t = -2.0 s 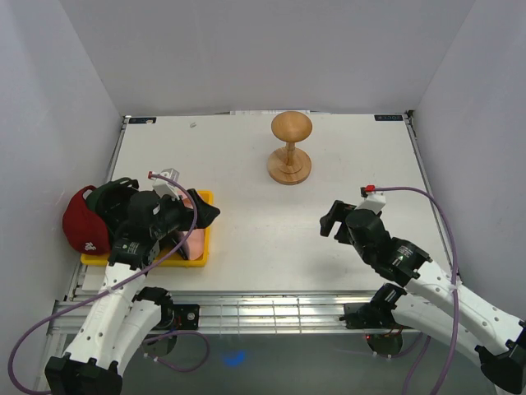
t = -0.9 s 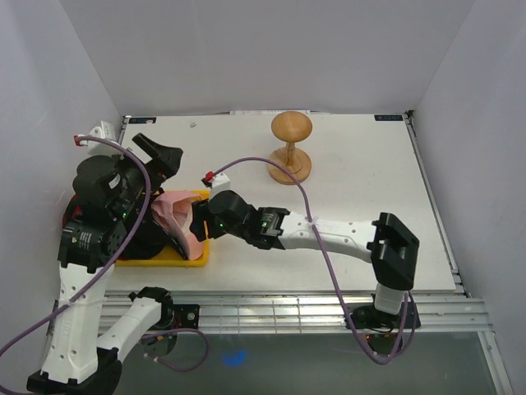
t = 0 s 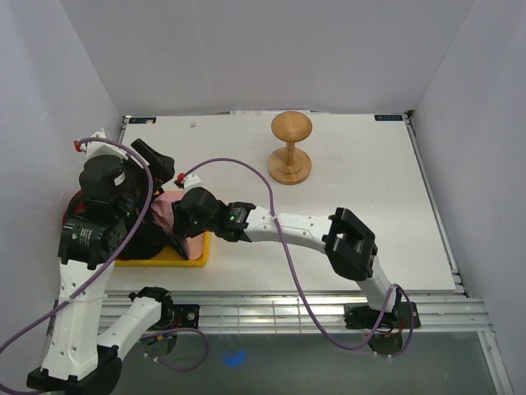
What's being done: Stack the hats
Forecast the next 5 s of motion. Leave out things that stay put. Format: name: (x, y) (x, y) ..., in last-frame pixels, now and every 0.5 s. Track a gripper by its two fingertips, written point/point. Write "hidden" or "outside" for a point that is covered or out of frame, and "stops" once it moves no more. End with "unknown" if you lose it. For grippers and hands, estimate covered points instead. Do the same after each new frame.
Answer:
pink cap: (178, 223) (180, 221) (184, 210) (188, 198) (198, 164) (276, 72) (284, 102) (290, 125) (295, 141) (298, 148) (298, 150)
robot's left gripper: (146, 175)/(170, 159) (150, 182)/(175, 168) (152, 187)/(176, 173) (145, 174)/(171, 160) (137, 155)/(163, 140) (140, 155)/(165, 140) (141, 155)/(166, 140) (143, 159)/(168, 144) (145, 160)/(170, 146) stops
robot's right gripper: (174, 230)/(183, 226) (177, 237)/(185, 234) (181, 238)/(181, 238) (187, 213)/(187, 213) (198, 182)/(198, 182) (274, 89)/(274, 89) (289, 113)/(289, 113) (298, 135)/(298, 135) (304, 155)/(304, 155) (309, 169)/(306, 177) (309, 173)/(306, 179)

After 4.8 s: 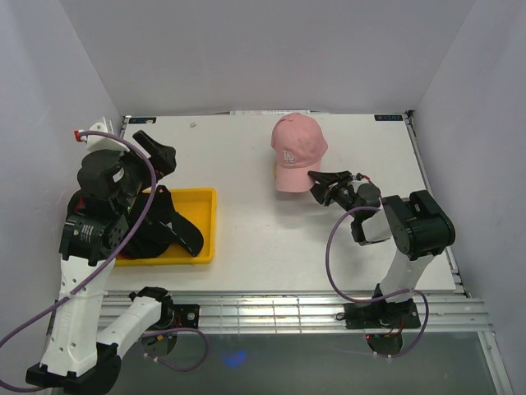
robot's left gripper: (146, 162)/(172, 148) (146, 164)/(172, 150) (145, 166)/(171, 152) (148, 170)/(174, 157) (150, 181)/(176, 167) (154, 170)/(179, 154) (156, 167)/(181, 151) (163, 172)/(188, 159) (164, 172)/(188, 160) (163, 172)/(188, 160) (165, 161)/(189, 148)
robot's right gripper: (309, 172)/(306, 180) (309, 173)/(307, 180) (310, 180)/(308, 194) (318, 172)/(319, 187) (295, 167)/(308, 173) (254, 181)/(270, 177) (263, 165)/(282, 160) (307, 137)/(328, 143) (316, 144)/(324, 149) (320, 146)/(325, 149) (245, 191)/(252, 189)

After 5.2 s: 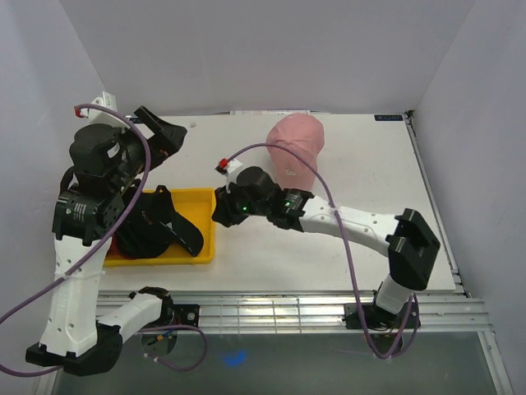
black cap with gold R: (164, 222) (164, 222) (164, 222) (163, 211) (191, 169) (246, 125) (281, 110) (291, 117) (294, 129) (290, 132) (286, 133)
robot's left gripper: (160, 144)/(184, 129) (156, 137)/(178, 120) (155, 140)/(177, 123) (148, 143)/(171, 125) (129, 142)/(154, 122) (124, 132)/(148, 111) (133, 136)/(158, 116) (136, 136)/(161, 117) (140, 139)/(164, 121) (141, 142)/(165, 124) (141, 143)/(166, 125)
robot's right gripper: (212, 218)/(218, 214) (167, 239)/(177, 227) (175, 243)/(184, 233) (182, 237)/(182, 237) (198, 196)/(198, 196) (258, 141)/(258, 142) (283, 132)/(283, 132) (290, 135)/(290, 135) (295, 151)/(295, 151) (295, 160)/(295, 160) (292, 147)/(292, 147)

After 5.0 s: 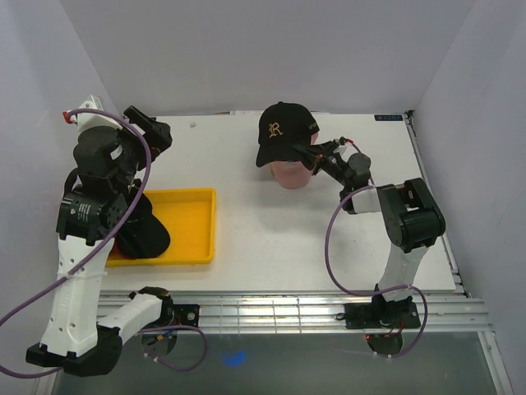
black cap with gold R: (286, 133) (286, 135) (286, 136) (286, 137) (287, 137) (287, 137) (287, 137) (291, 139) (293, 143) stops
robot's left gripper: (141, 143)/(166, 125) (141, 142)/(166, 125) (141, 143)/(167, 125) (144, 146)/(169, 129) (147, 150)/(172, 133) (148, 149)/(173, 133) (148, 149)/(173, 133) (150, 151)/(175, 135) stops
robot's right gripper: (291, 147)/(291, 147) (289, 141)/(289, 141) (295, 150)/(295, 151) (307, 159)/(302, 171) (307, 150)/(304, 163) (300, 162)/(303, 176) (299, 162)/(300, 168) (308, 167)/(308, 168) (311, 172)/(311, 174) (310, 174)/(310, 176) (310, 176)/(311, 178)

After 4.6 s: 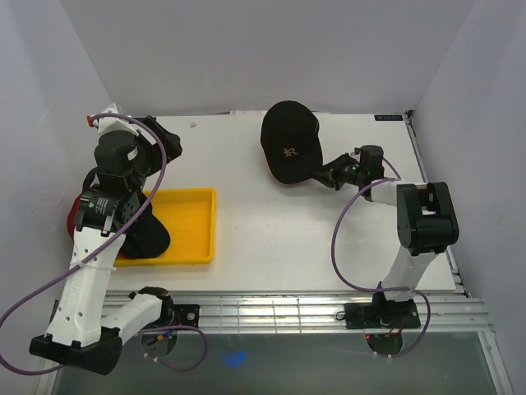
black cap with white NY: (139, 223) (139, 223) (139, 223) (139, 223) (139, 223) (139, 223) (146, 222) (163, 212) (168, 208) stops
dark green cap: hidden hidden hidden hidden hidden hidden (131, 214) (146, 211) (151, 210) stops
red cap: (97, 224) (97, 224) (97, 224) (97, 224) (97, 224) (97, 224) (101, 224) (119, 217) (126, 215) stops
robot's left gripper: (151, 152)/(176, 137) (152, 152)/(177, 137) (153, 152)/(178, 137) (154, 152)/(179, 137) (153, 160)/(178, 145) (124, 199)/(147, 179) (107, 235)/(125, 214) (139, 228)/(142, 225) (144, 224)/(149, 219) (143, 222)/(151, 215) (142, 222)/(151, 214)
robot's right gripper: (310, 173)/(311, 175) (310, 178)/(311, 180) (310, 181)/(311, 184) (314, 192)/(314, 192) (320, 200)/(325, 209) (261, 194)/(272, 195) (228, 213)/(239, 210) (214, 219)/(226, 214) (184, 237)/(194, 225) (177, 245)/(186, 233) (177, 239)/(182, 232)

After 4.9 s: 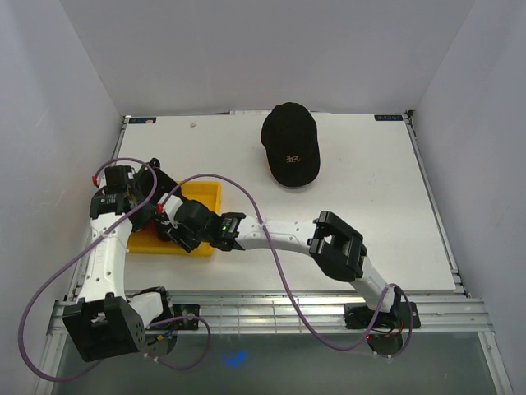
black cap with white NY: (166, 206) (166, 205) (165, 204) (173, 207) (187, 211) (197, 215) (201, 218) (205, 220) (205, 220) (207, 213) (212, 189)
robot's left gripper: (142, 222)/(151, 215) (134, 217)/(152, 200) (127, 181)/(149, 163) (139, 159)/(160, 144) (151, 156)/(172, 144) (161, 169)/(176, 162) (182, 201)/(190, 197) (183, 202)/(191, 199) (184, 201)/(191, 198) (183, 199)/(190, 196) (157, 137)/(176, 128)
robot's right gripper: (178, 241)/(184, 233) (182, 232)/(182, 232) (184, 219)/(184, 219) (196, 194)/(196, 194) (230, 209)/(230, 209) (229, 213)/(229, 213) (228, 208)/(233, 214) (242, 216)/(254, 226) (228, 228)/(238, 236) (227, 229)/(227, 229) (229, 207)/(229, 207)

